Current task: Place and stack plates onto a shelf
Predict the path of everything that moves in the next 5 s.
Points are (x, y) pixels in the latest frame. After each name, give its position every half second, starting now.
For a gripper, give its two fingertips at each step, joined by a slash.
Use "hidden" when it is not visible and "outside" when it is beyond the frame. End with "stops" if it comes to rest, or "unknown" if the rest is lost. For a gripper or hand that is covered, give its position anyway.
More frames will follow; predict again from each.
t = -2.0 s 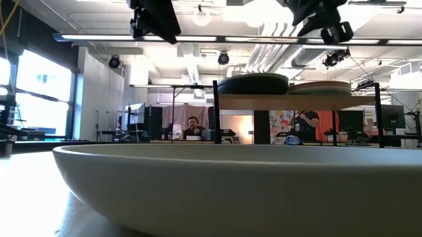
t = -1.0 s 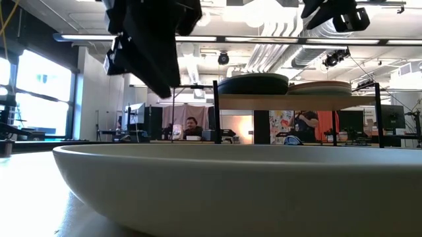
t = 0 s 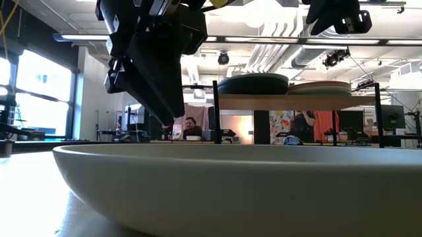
white plate: (254, 190) (254, 190) (254, 190) (254, 190) (254, 185) (252, 162) (251, 140) (241, 178) (230, 189) (218, 170) (205, 123)
robot's left gripper: (170, 123)/(178, 117) (171, 123)/(178, 118) (168, 124)/(175, 117) (167, 123)/(175, 117) (163, 148)/(171, 142) (163, 149)/(171, 144) (155, 173)/(163, 171) (163, 175)/(166, 174) (172, 172)/(173, 172) (163, 124)/(163, 124) (126, 72)/(126, 72)
robot's right gripper: (309, 26)/(312, 33) (309, 26)/(312, 33) (309, 26)/(312, 33) (309, 26)/(312, 33) (309, 26)/(313, 34) (310, 27)/(313, 34) (309, 26)/(313, 34) (309, 26)/(313, 34) (310, 26)/(313, 34) (318, 24)/(321, 35) (297, 45)/(303, 58)

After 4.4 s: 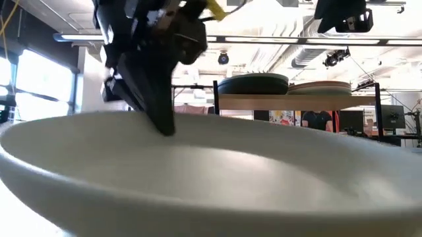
white plate: (221, 179) (208, 133) (195, 86) (202, 54) (216, 57) (219, 55) (224, 48) (223, 55) (219, 53) (226, 27) (242, 26)
robot's left gripper: (170, 138)/(170, 138) (132, 77)/(132, 77) (137, 69)/(137, 69) (166, 63)/(166, 63) (175, 60)/(175, 60) (174, 62)/(177, 59) (179, 61)/(186, 51) (179, 49)/(184, 38) (166, 15)/(169, 4) (143, 29)/(144, 23) (134, 35)/(133, 29)
robot's right gripper: (317, 22)/(320, 31) (306, 44)/(312, 58) (265, 45)/(273, 59) (260, 53)/(268, 67) (261, 56)/(264, 61) (263, 59)/(263, 59) (266, 63)/(266, 63) (269, 72)/(269, 72) (259, 68)/(259, 68) (259, 44)/(259, 44) (270, 28)/(270, 28)

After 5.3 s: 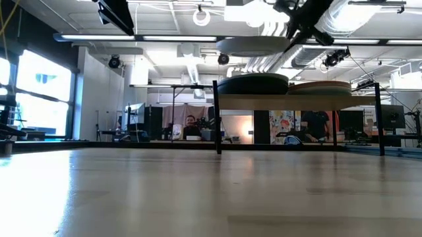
white plate: (253, 46) (253, 59) (254, 71) (254, 77) stops
robot's left gripper: (133, 36)/(133, 30) (132, 37)/(132, 31) (132, 37)/(132, 31) (132, 37)/(132, 31) (132, 37)/(132, 31) (132, 37)/(132, 31) (132, 37)/(132, 31) (132, 37)/(132, 31) (132, 36)/(132, 31) (109, 41)/(109, 37) (104, 35)/(102, 30)
robot's right gripper: (282, 50)/(282, 50) (278, 72)/(278, 72) (282, 77)/(282, 77) stops

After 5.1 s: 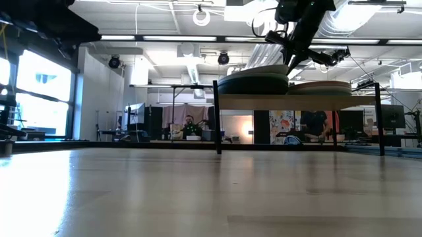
robot's left gripper: (102, 38)/(100, 33) (101, 54)/(99, 49) (106, 64)/(103, 59) (105, 67)/(103, 62) stops
robot's right gripper: (283, 77)/(283, 77) (283, 77)/(283, 77) (283, 77)/(283, 77) (283, 78)/(283, 78) (283, 78)/(283, 78) (286, 79)/(286, 79) (283, 77)/(283, 77) (283, 77)/(283, 78) (278, 75)/(285, 78) (278, 49)/(284, 54) (283, 17)/(284, 25)

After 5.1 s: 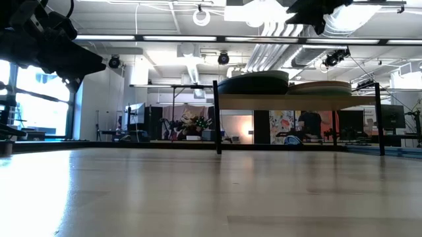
robot's right gripper: (285, 15)/(285, 22) (303, 26)/(302, 33) (318, 33)/(316, 36) (322, 44)/(320, 48) (326, 43)/(323, 49) (329, 66)/(326, 73) (327, 77)/(324, 82) (333, 72)/(327, 78) stops

